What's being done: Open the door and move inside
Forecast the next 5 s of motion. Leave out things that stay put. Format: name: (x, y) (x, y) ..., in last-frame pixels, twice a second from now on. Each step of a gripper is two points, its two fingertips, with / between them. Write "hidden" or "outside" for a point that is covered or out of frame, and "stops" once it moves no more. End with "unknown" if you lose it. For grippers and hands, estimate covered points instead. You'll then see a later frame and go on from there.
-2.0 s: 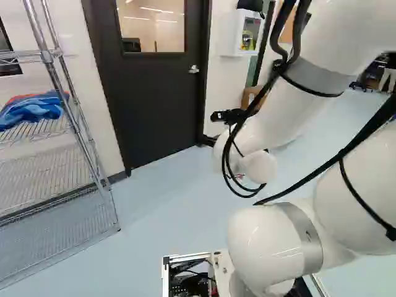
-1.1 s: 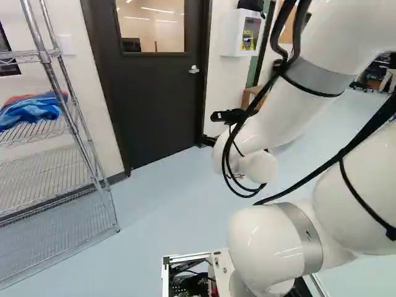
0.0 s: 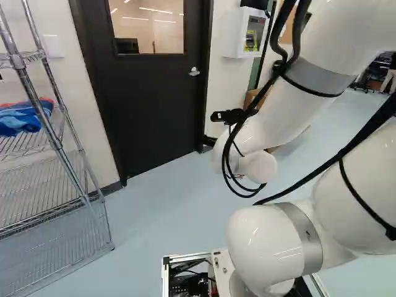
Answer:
dark door with window: (148, 82) (144, 85) (140, 87) (134, 90) (142, 92) (153, 94) (158, 97) (158, 102) (156, 106) stops
robot's right gripper: (205, 134)/(231, 133) (205, 134)/(231, 133) (205, 134)/(231, 133) (205, 134)/(231, 133) (205, 134)/(231, 133) (205, 134)/(231, 133) (205, 134)/(231, 133) (205, 134)/(231, 133) (205, 134)/(231, 133) (205, 131)/(231, 130) (204, 122)/(230, 121)

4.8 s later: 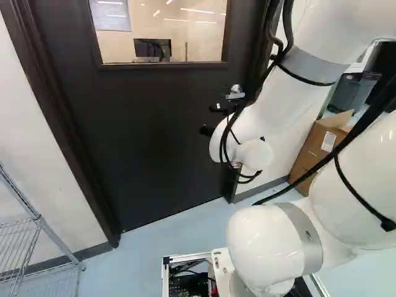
robot's right gripper: (204, 125)/(230, 125) (204, 116)/(230, 115) (203, 107)/(229, 107) (203, 99)/(229, 99) (202, 90)/(228, 90) (201, 89)/(226, 89) (201, 95)/(225, 95) (200, 102)/(224, 102) (200, 108)/(223, 108) (203, 111)/(227, 111) (208, 110)/(233, 110)

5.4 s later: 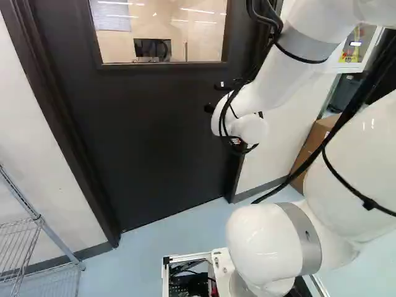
dark door with window: (156, 106) (156, 106) (156, 106) (156, 106) (156, 106) (156, 106) (155, 105) (155, 105) (154, 104) (151, 102) (148, 100)
robot's right gripper: (209, 104)/(234, 104) (209, 97)/(236, 97) (211, 91)/(237, 91) (210, 88)/(235, 89) (210, 93)/(234, 93) (209, 99)/(233, 100) (208, 106)/(232, 106) (211, 105)/(233, 107) (212, 101)/(234, 105) (207, 99)/(227, 102) (201, 96)/(221, 100)

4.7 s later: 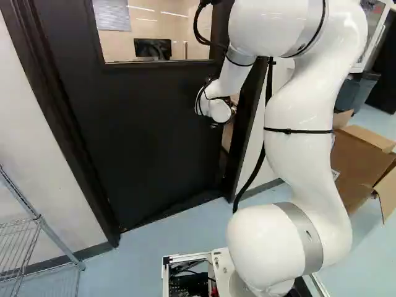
dark door with window: (150, 101) (147, 100) (144, 98) (142, 98) (142, 98) (142, 98) (141, 97) (136, 96) (130, 95) (127, 94) (127, 94)
robot's right gripper: (204, 98)/(225, 101) (199, 95)/(219, 99) (194, 93)/(213, 97) (193, 94)/(212, 97) (187, 97)/(207, 99) (173, 105)/(193, 102) (164, 105)/(183, 101) (156, 104)/(175, 99) (152, 103)/(171, 98) (155, 104)/(174, 99) (159, 106)/(178, 102)

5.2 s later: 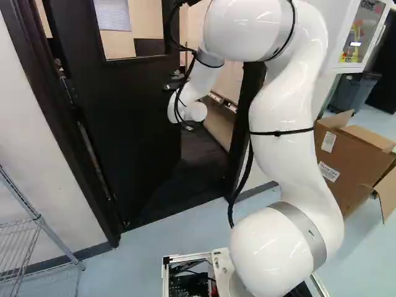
dark door with window: (126, 94) (126, 94) (126, 94) (126, 94) (126, 94) (126, 94) (126, 94) (126, 94) (127, 94) (135, 94) (150, 94)
robot's right gripper: (161, 107)/(181, 103) (169, 108)/(191, 106) (179, 110)/(201, 109) (186, 112)/(209, 112) (195, 115)/(218, 115) (204, 117)/(228, 118) (213, 120)/(238, 122) stops

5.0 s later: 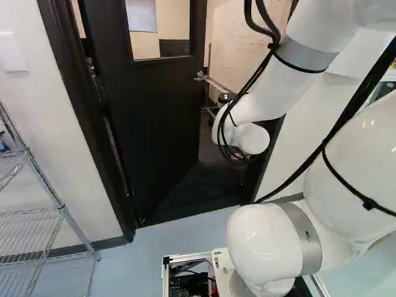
dark door with window: (150, 94) (168, 95) (181, 96) (189, 98) (191, 100) (194, 103) (195, 103) (194, 103) (190, 102) (185, 101) (181, 100)
robot's right gripper: (214, 120)/(239, 122) (214, 120)/(239, 122) (214, 120)/(239, 122) (214, 120)/(239, 122) (214, 120)/(239, 122) (213, 119)/(238, 121) (210, 117)/(235, 119) (206, 114)/(230, 116) (202, 112)/(224, 113) (197, 109)/(220, 111) (193, 108)/(215, 109)

